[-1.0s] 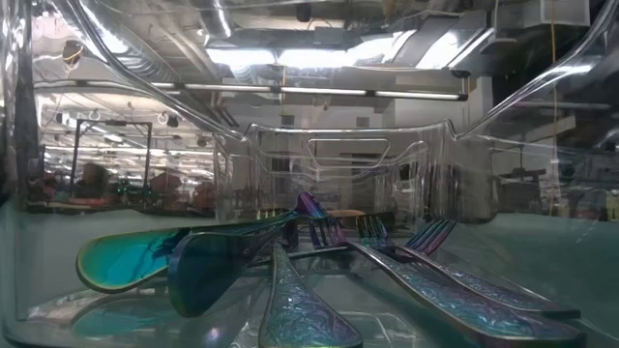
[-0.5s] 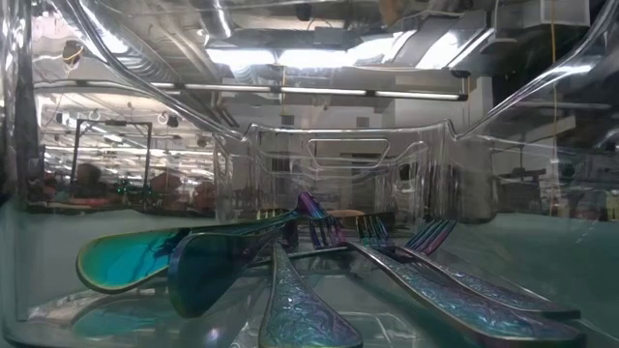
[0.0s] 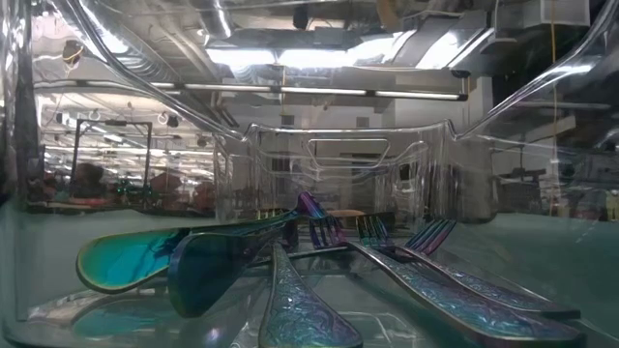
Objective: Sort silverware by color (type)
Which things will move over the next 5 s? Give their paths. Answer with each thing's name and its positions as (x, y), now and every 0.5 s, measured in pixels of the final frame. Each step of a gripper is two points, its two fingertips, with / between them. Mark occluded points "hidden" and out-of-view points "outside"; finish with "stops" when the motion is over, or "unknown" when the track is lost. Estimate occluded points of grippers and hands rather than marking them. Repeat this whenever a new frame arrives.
wooden utensil: (389, 14) (397, 27) (379, 92) (345, 141) (337, 155) (356, 184) (355, 199) (351, 211) stops
robot's left gripper: outside (331, 62)/(335, 57) (312, 6)/outside (229, 5)/outside (178, 45)/(173, 38) (157, 45)/(151, 39) (159, 53)/(154, 48) (160, 60)/(154, 55) stops
robot's right gripper: outside (380, 13)/(380, 13) (360, 79)/(360, 80) (339, 144)/(339, 145) (333, 169)/(333, 169) (337, 178)/(337, 178) (348, 186)/(349, 186) (349, 186)/(350, 187) (345, 166)/(346, 167) (359, 62)/(358, 63) (437, 14)/(437, 14)

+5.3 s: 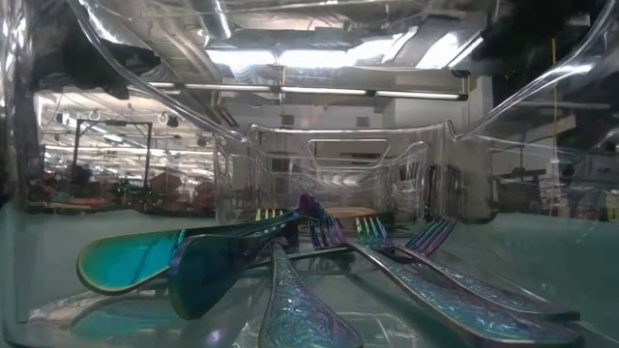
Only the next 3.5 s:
robot's right gripper: (470, 57)/(470, 57) (512, 47)/(512, 47) (510, 30)/(510, 30) (496, 76)/(496, 76) (493, 96)/(492, 96) stops

